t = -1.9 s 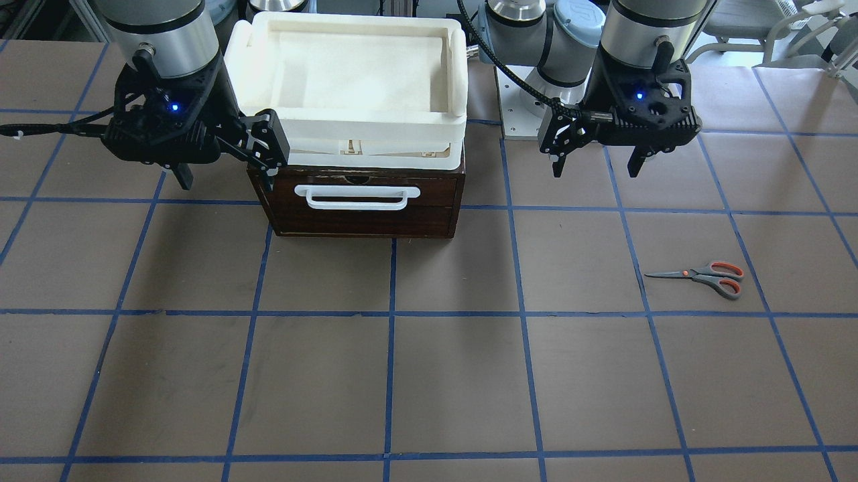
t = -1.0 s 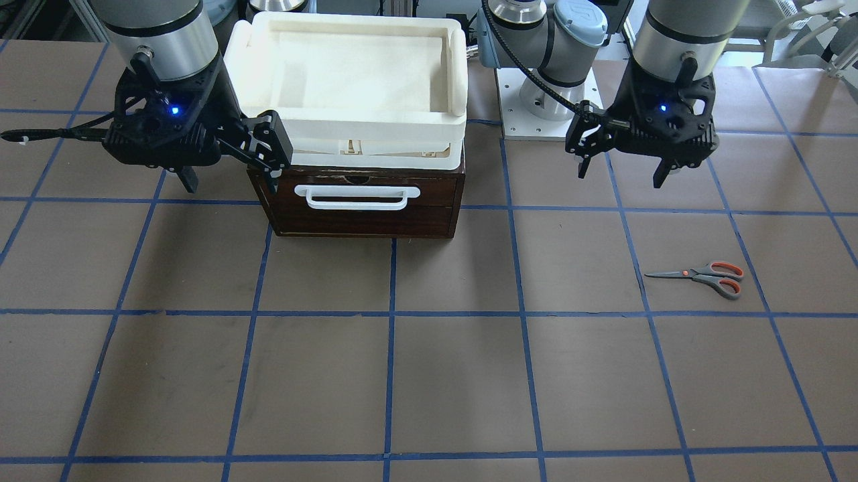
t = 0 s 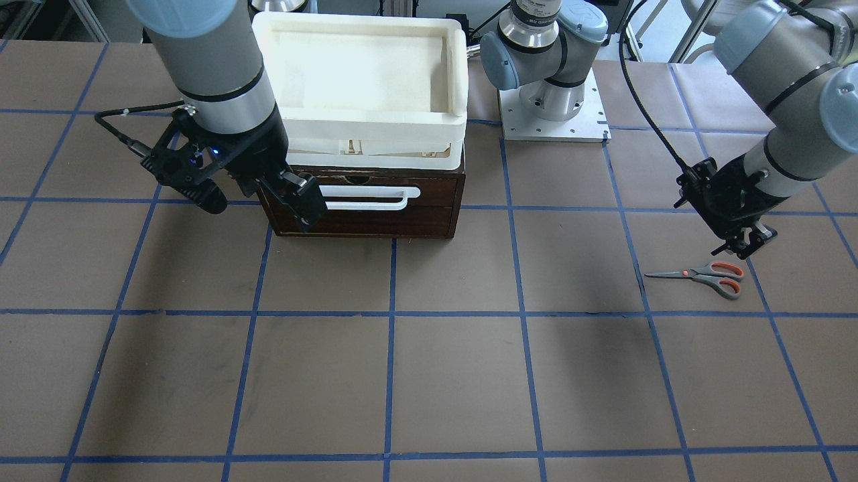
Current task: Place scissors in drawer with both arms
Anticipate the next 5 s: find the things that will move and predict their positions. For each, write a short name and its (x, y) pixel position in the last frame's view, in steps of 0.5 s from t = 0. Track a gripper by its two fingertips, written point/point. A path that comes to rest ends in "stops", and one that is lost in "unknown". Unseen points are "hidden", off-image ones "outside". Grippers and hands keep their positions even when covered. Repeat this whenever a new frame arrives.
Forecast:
robot's left gripper: (712, 249)/(677, 207) (724, 277)/(702, 234) (722, 288)/(706, 248) (710, 293)/(697, 255) (705, 294)/(692, 257) (704, 293)/(693, 261) (703, 291)/(694, 267) (702, 295)/(692, 264) (698, 296)/(687, 265) (696, 294)/(687, 268) (693, 289)/(688, 274)
robot's right gripper: (306, 226)/(255, 193) (349, 242)/(315, 198) (367, 246)/(343, 198) (366, 247)/(347, 197) (366, 248)/(350, 198) (368, 245)/(354, 196) (368, 245)/(355, 196) (368, 246)/(356, 197) (368, 248)/(356, 199) stops

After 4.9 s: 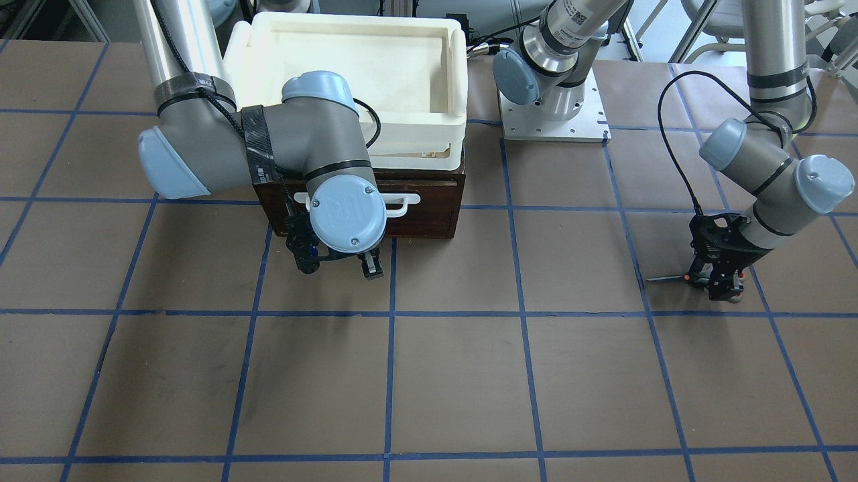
scissors with orange-grey handles: (706, 280) (713, 281) (721, 283) (727, 284) (718, 282) (672, 265) (624, 243) (607, 228) (594, 215) (585, 203) (583, 203)
wooden drawer with white handle: (359, 170) (359, 173) (358, 176) (358, 182) (357, 189) (356, 195) (355, 202) (354, 208) (354, 214) (353, 220) (351, 225)
robot's left gripper: (694, 289)/(688, 273) (695, 289)/(690, 274) (712, 292)/(706, 277) (730, 297)/(723, 281) (720, 293)/(711, 274) (655, 282)/(644, 262) (602, 246)/(593, 225) (588, 233)/(580, 212) (590, 226)/(582, 205) (574, 216)/(565, 195) (572, 217)/(564, 196)
robot's right gripper: (369, 253)/(356, 205) (369, 255)/(356, 207) (370, 263)/(355, 215) (369, 272)/(352, 225) (369, 286)/(351, 239) (367, 295)/(347, 248) (363, 304)/(343, 257) (362, 313)/(340, 265) (364, 321)/(341, 274) (363, 330)/(339, 282) (358, 336)/(333, 288)

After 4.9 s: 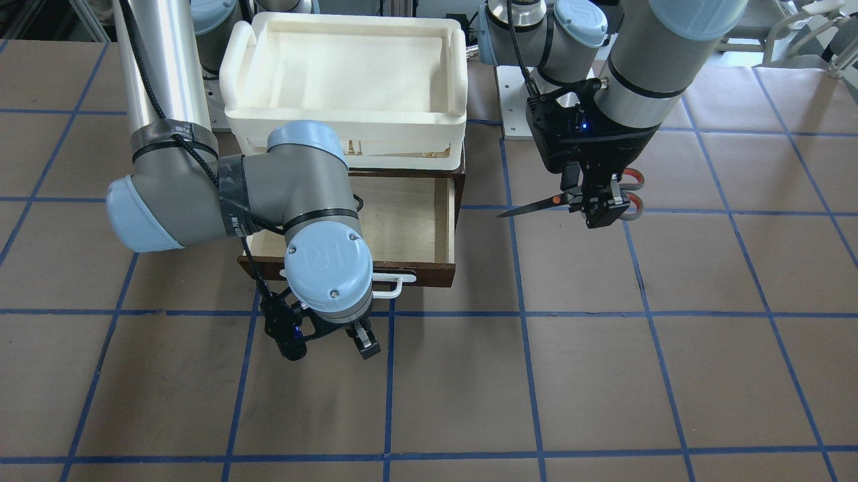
scissors with orange-grey handles: (583, 201) (581, 209) (578, 217) (566, 220) (537, 221) (500, 222) (451, 222) (421, 222) (391, 221) (362, 221) (357, 225)
robot's left gripper: (573, 215)/(564, 194) (571, 228)/(562, 207) (569, 230)/(560, 209) (564, 233)/(555, 212) (521, 231)/(513, 210) (491, 236)/(485, 215) (439, 236)/(435, 215) (377, 243)/(375, 223) (350, 242)/(348, 222) (347, 235)/(346, 216) (349, 230)/(347, 210)
robot's right gripper: (359, 334)/(335, 286) (357, 341)/(332, 293) (359, 349)/(333, 300) (360, 354)/(334, 306) (355, 343)/(327, 294) (323, 309)/(277, 267) (262, 264)/(190, 248) (234, 221)/(154, 219) (244, 208)/(166, 208) (262, 202)/(187, 205) (254, 202)/(178, 204)

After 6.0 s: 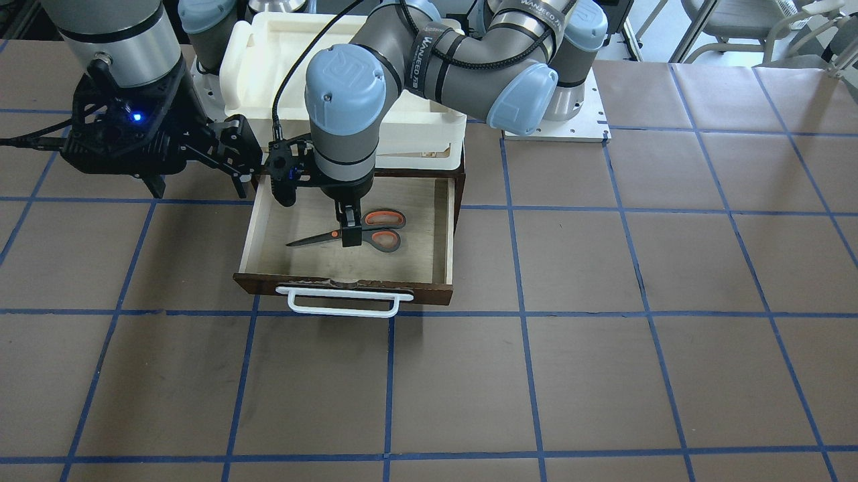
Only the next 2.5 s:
robot's left gripper: (349, 236)/(342, 187) (388, 234)/(374, 183) (504, 209)/(463, 163) (607, 169)/(538, 145) (648, 147)/(579, 144) (656, 165)/(586, 164)

